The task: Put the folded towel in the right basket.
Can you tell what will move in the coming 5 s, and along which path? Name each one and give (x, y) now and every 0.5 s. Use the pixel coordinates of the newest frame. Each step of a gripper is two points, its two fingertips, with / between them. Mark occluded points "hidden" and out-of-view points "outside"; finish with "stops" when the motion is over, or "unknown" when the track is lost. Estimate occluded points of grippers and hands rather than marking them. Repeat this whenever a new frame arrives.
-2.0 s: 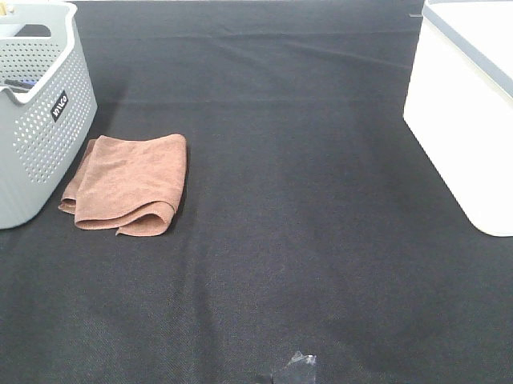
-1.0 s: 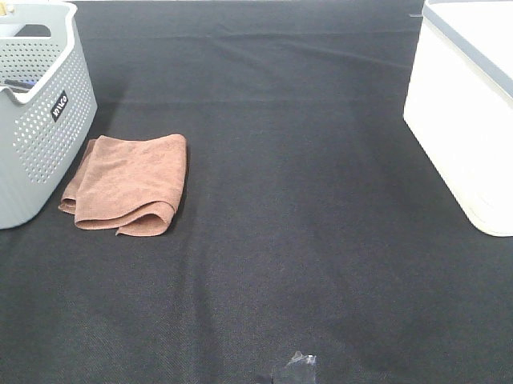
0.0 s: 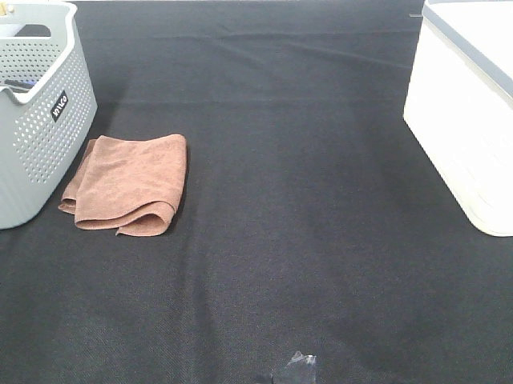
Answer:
black robot gripper: outside outside outside outside outside (428, 45)/(495, 102) (311, 86)/(370, 130) (198, 128)/(250, 160) (165, 143)/(215, 176) (138, 157)/(186, 190) (113, 168)/(158, 197)

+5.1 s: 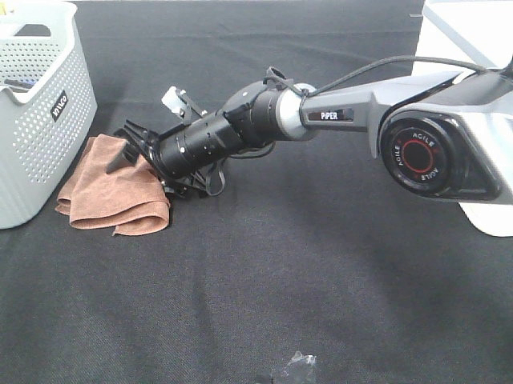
folded brown towel: (116, 186) (111, 190) (250, 109) (399, 21) (487, 43) hidden hidden hidden hidden hidden hidden
black robot gripper: (107, 171)/(151, 198) (122, 187)/(134, 192) outside outside outside outside outside outside outside outside outside

